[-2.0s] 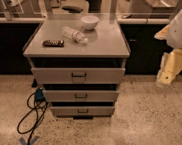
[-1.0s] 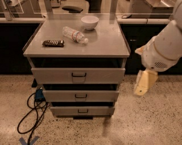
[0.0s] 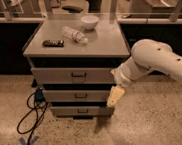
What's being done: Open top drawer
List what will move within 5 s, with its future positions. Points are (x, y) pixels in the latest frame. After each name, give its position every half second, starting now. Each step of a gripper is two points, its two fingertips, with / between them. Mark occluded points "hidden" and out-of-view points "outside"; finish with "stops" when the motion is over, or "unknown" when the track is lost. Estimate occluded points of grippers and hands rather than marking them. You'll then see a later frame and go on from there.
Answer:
robot gripper with yellow fingers: (111, 71)/(109, 106) (107, 70)/(104, 102) (107, 69)/(102, 99) (106, 67)/(101, 97) (105, 66)/(99, 95) (104, 64)/(97, 93) (102, 64)/(96, 92) (99, 64)/(91, 92) (98, 65)/(90, 89) (97, 66)/(90, 84) (97, 66)/(90, 81)

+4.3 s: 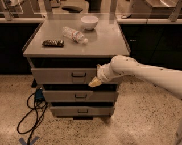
grey top drawer: (78, 75) (78, 75) (78, 76) (78, 76) (77, 78) (77, 80) (77, 81) (77, 83) (77, 85) (77, 86) (77, 88)
robot gripper with yellow fingers: (97, 65)/(89, 85) (97, 66)/(90, 82) (96, 66)/(91, 80) (95, 67)/(91, 77) (93, 70)/(91, 77) (92, 72)/(91, 78) (92, 74)/(91, 79) (92, 76)/(91, 82) (93, 79)/(92, 84) (92, 86)/(92, 91) (90, 104)/(89, 108)

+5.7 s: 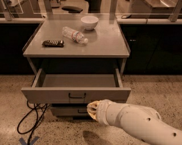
robot gripper with yellow fingers: (88, 105)/(87, 109) (91, 99)/(87, 118) (93, 92)/(87, 126) (98, 86)/(89, 129) (105, 79)/(96, 120) (110, 70)/(101, 109) (108, 70)/(103, 106) (101, 79)/(98, 113) (102, 77)/(98, 110) (102, 77)/(97, 107) (100, 81)/(97, 103)

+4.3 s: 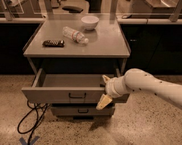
grey top drawer: (77, 88) (77, 89) (77, 89) (76, 90) (76, 90) (76, 91) (76, 93) (76, 94) (76, 97) (76, 99) (76, 99)
robot gripper with yellow fingers: (103, 76)/(98, 108) (101, 80)/(97, 104) (99, 84)/(96, 100) (98, 88)/(96, 97) (98, 89)/(96, 98) (98, 90)/(97, 100) (98, 93)/(97, 103) (99, 96)/(97, 106) (100, 102)/(98, 112) (100, 105)/(98, 115) (101, 105)/(98, 115)

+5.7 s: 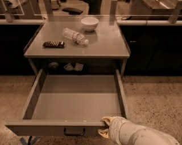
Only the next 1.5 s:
robot gripper with yellow fingers: (102, 119)/(98, 131) (102, 119)/(98, 131) (102, 116)/(98, 131) (103, 113)/(98, 132)

